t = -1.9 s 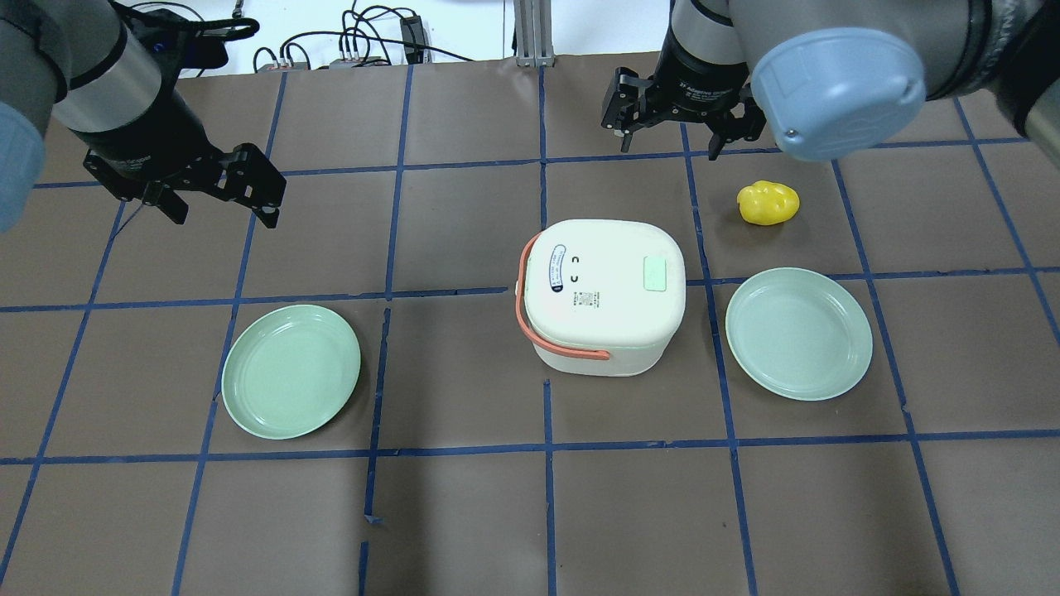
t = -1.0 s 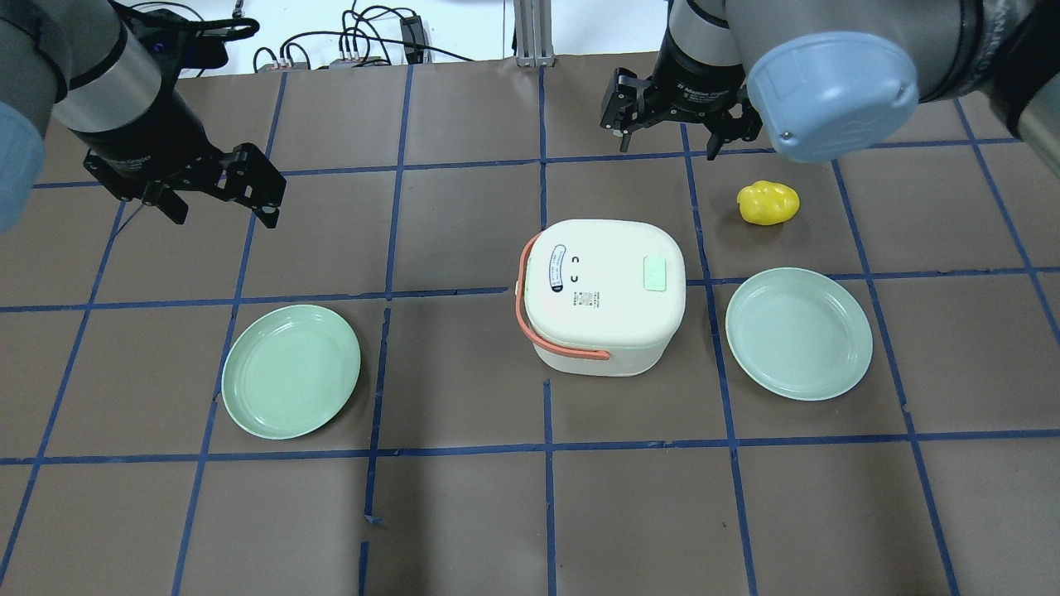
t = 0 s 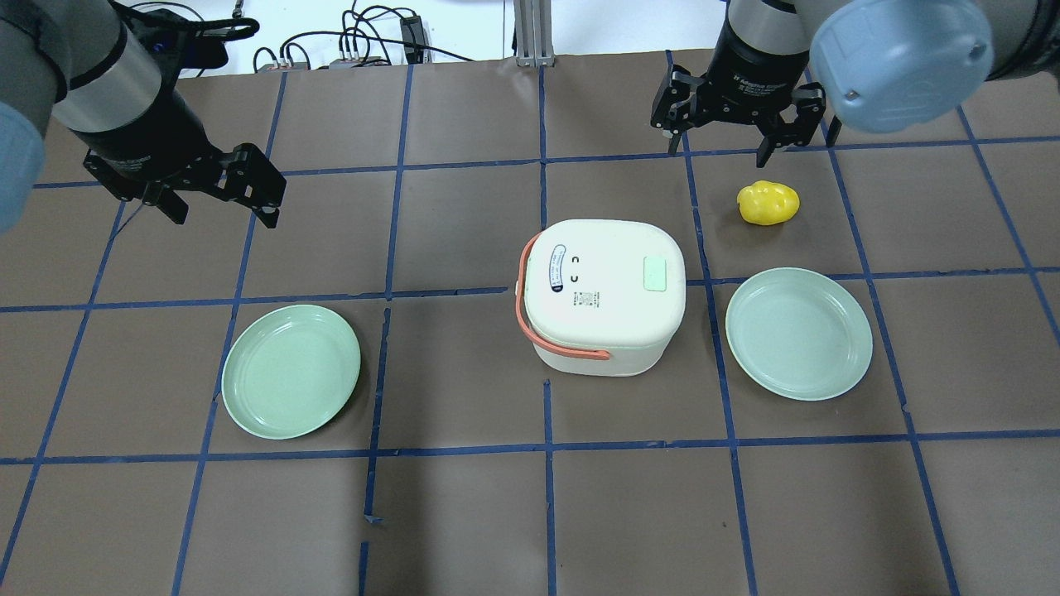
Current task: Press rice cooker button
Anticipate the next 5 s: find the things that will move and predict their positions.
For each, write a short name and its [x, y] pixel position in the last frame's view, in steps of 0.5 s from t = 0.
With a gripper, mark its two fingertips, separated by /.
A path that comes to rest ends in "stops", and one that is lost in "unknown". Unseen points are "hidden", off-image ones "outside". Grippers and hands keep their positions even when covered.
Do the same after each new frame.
right gripper: [672, 154]/[760, 164] [663, 169]/[749, 179] [653, 161]/[742, 171] [660, 163]/[750, 167] [666, 166]/[755, 163] [666, 166]/[755, 163] [666, 167]/[755, 164] [665, 167]/[755, 164] [662, 168]/[753, 165] [655, 177]/[743, 177] [647, 196]/[723, 201]

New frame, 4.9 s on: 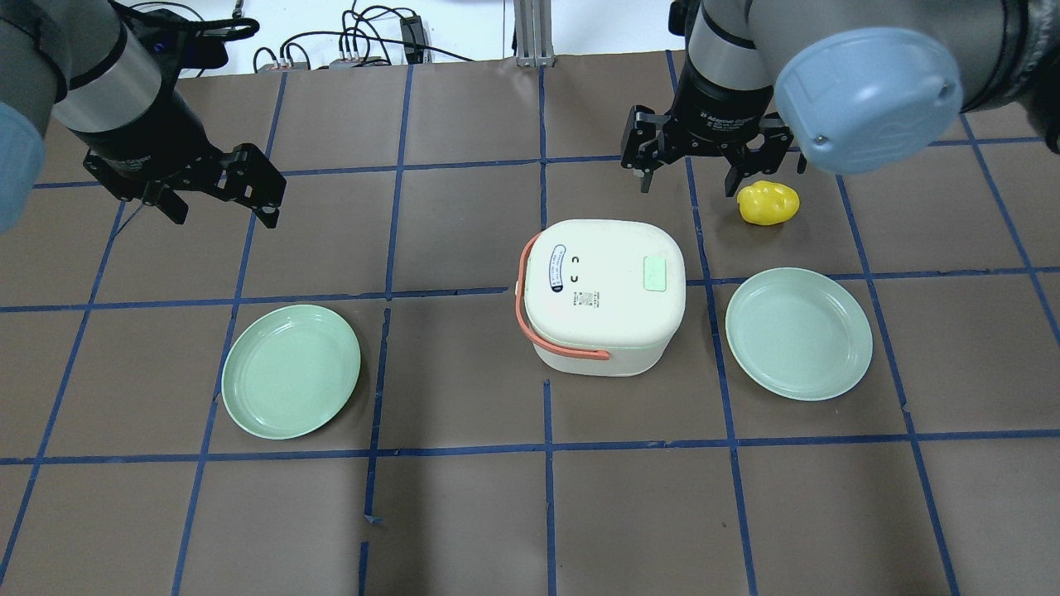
right gripper: [644, 190]/[730, 195] [654, 211]/[705, 214] [663, 232]/[680, 233] [663, 245]/[670, 245] [659, 254]/[666, 254] [656, 264]/[662, 264] [656, 274]/[662, 274] [657, 271]/[666, 271] [666, 224]/[688, 223] [674, 176]/[711, 174] [674, 161]/[729, 160]

